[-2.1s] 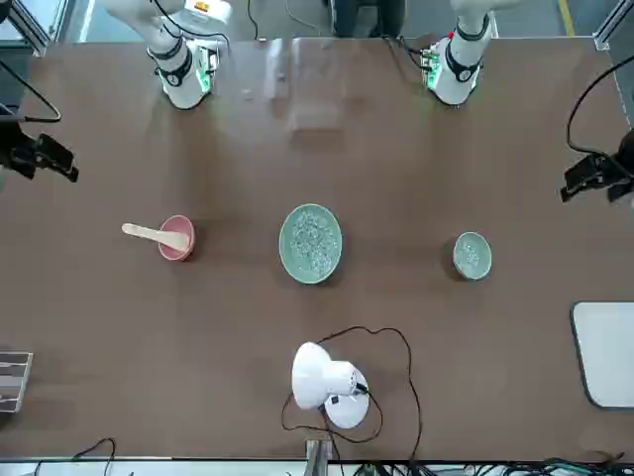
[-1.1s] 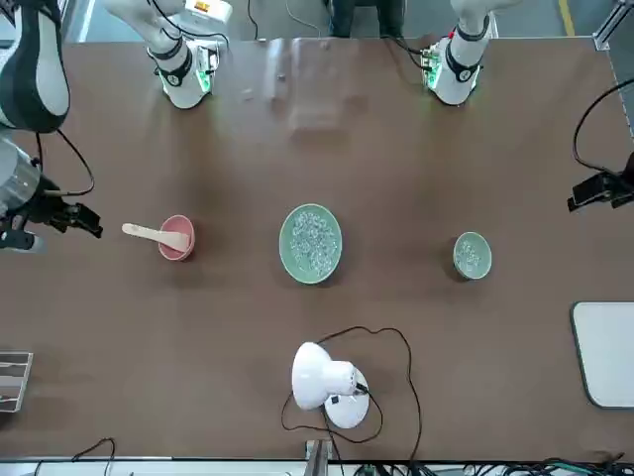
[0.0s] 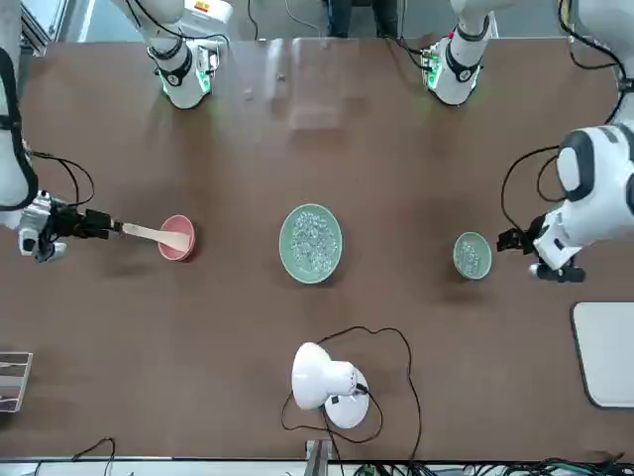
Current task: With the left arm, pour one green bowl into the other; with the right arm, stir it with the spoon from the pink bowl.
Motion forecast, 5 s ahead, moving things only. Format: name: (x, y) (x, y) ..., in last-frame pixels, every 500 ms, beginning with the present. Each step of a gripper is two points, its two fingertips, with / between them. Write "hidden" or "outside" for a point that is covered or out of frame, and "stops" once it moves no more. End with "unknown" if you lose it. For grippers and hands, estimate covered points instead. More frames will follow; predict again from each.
small green bowl: (473, 256) (473, 256) (472, 256) (471, 256) (473, 260) (471, 264) (449, 262) (420, 258) (390, 254) (371, 249) (355, 245)
left gripper: (121, 229)/(112, 220) (122, 231)/(126, 222) (122, 231)/(129, 220) (123, 231)/(132, 219) (121, 230)/(133, 218) stops
right gripper: (497, 249)/(499, 237) (480, 252)/(482, 240) (480, 255)/(482, 244) (480, 259)/(481, 247) (484, 262)/(485, 251) (484, 264)/(484, 253) (461, 259)/(459, 249) (426, 251)/(424, 243) (391, 243)/(389, 237) (366, 235)/(367, 230) (343, 226)/(348, 223)

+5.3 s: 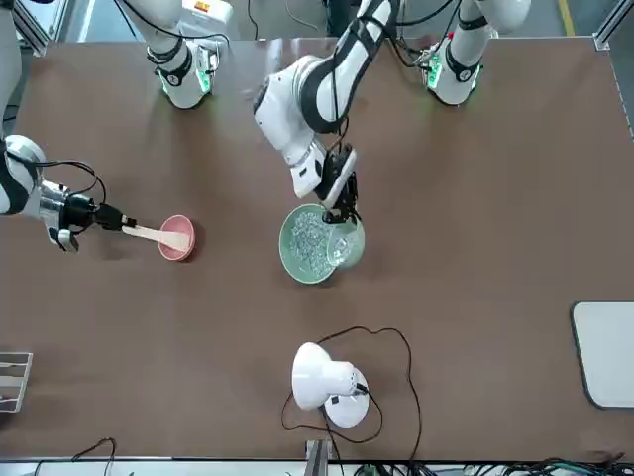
small green bowl: (346, 242) (337, 239) (334, 244) (327, 241) (330, 237) (331, 233) (331, 230) (332, 226) (370, 239) (408, 253) (456, 273)
flat wooden spoon: (158, 236) (158, 236) (158, 236) (158, 236) (156, 234) (156, 234) (156, 235) (157, 235) (185, 238) (214, 240) (250, 235)
left gripper: (126, 227)/(136, 223) (126, 227)/(136, 224) (126, 227)/(136, 225) (125, 228)/(135, 225) (121, 227)/(132, 224) (122, 228)/(131, 224) (123, 228)/(130, 225) (124, 229)/(130, 225) (157, 231)/(163, 227) (190, 234)/(196, 228) (231, 226)/(237, 219)
right gripper: (330, 221)/(337, 218) (324, 214)/(332, 212) (324, 222)/(333, 220) (318, 218)/(328, 216) (321, 215)/(331, 212) (322, 212)/(332, 209) (322, 209)/(332, 205) (323, 205)/(333, 201) (361, 224)/(369, 219) (400, 242)/(406, 236) (450, 265)/(453, 257)

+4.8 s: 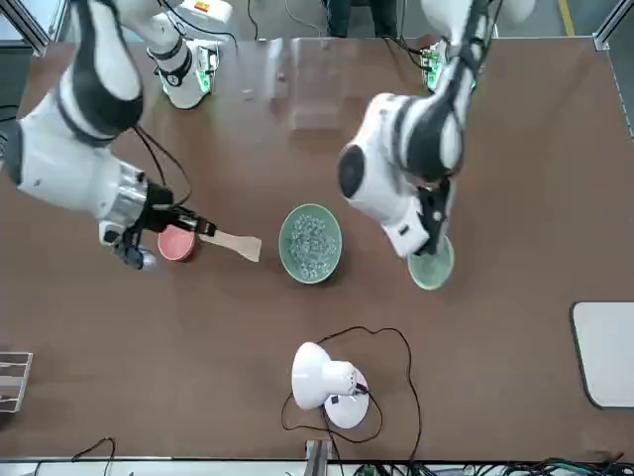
small green bowl: (431, 261) (483, 282) (490, 271) (496, 260) (493, 258) (488, 259) stops
flat wooden spoon: (232, 242) (271, 227) (287, 227) (303, 226) (301, 228) (309, 230) (311, 240) (301, 239) (300, 240) (308, 245) (303, 240)
left gripper: (210, 235)/(216, 229) (256, 216)/(262, 209) (277, 215)/(284, 209) (297, 214)/(306, 209) (296, 218)/(305, 214) (304, 219)/(313, 214) (306, 231)/(315, 227) (297, 229)/(306, 225) stops
right gripper: (423, 253)/(428, 247) (479, 275)/(481, 266) (493, 267)/(493, 259) (506, 260)/(504, 252) (504, 258)/(502, 250) (499, 260)/(497, 252) (495, 265)/(492, 255) (524, 254)/(521, 244) (555, 237)/(552, 227) (571, 207)/(573, 191) (566, 187)/(571, 166)

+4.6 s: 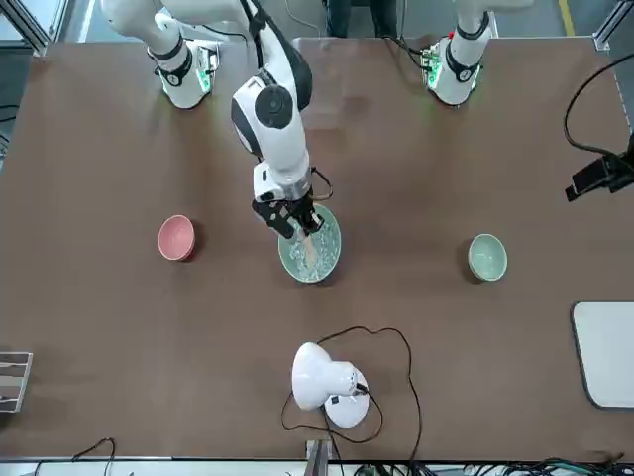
flat wooden spoon: (308, 246) (302, 239) (296, 231) (275, 230) (237, 237) (216, 235) (196, 233) (170, 225) (162, 221) (157, 217) (151, 215)
left gripper: (302, 235)/(311, 232) (298, 230)/(307, 227) (292, 222)/(300, 218) (271, 223)/(278, 218) (231, 234)/(236, 228) (205, 232)/(210, 225) (179, 229)/(184, 223) (146, 218)/(153, 213) (139, 212)/(146, 207) (133, 207)/(140, 203) (125, 204)/(132, 200)
right gripper: (569, 199)/(574, 180) (566, 184)/(571, 163) stops

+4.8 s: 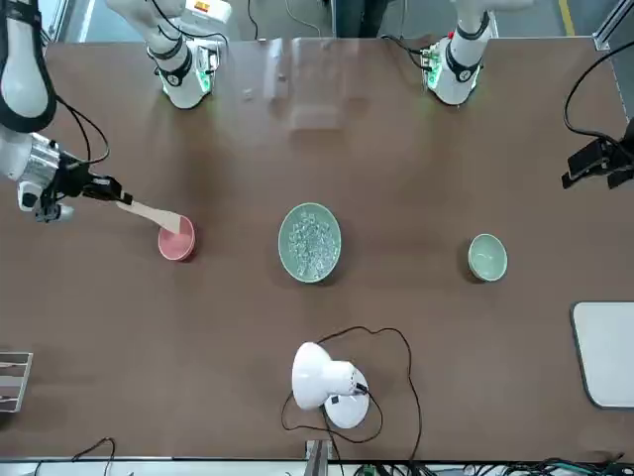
flat wooden spoon: (151, 214) (153, 217) (155, 219) (157, 222) (157, 226) (156, 228) (159, 231) stops
left gripper: (125, 203)/(132, 199) (125, 205)/(133, 202) (125, 207)/(134, 204) (125, 208)/(135, 206) (124, 211)/(135, 210) (123, 213)/(134, 212) (125, 215)/(136, 214) (125, 218)/(137, 216) (124, 222)/(136, 218) (122, 228)/(132, 222) (120, 236)/(127, 226)

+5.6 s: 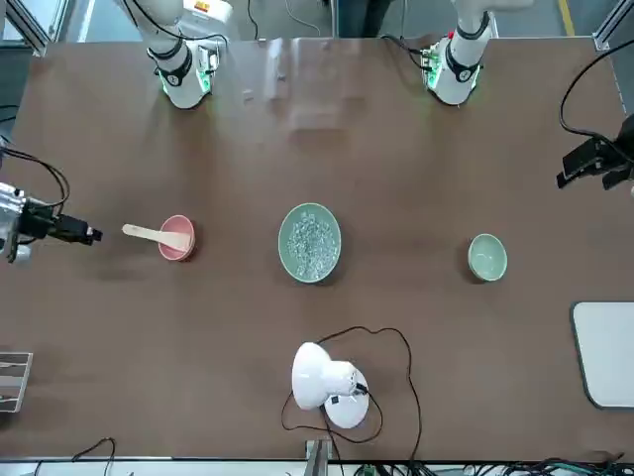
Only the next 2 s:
left gripper: (91, 242)/(101, 236) (88, 248)/(91, 239) (96, 243)/(92, 229) (92, 224)/(88, 206) (83, 198)/(79, 179)

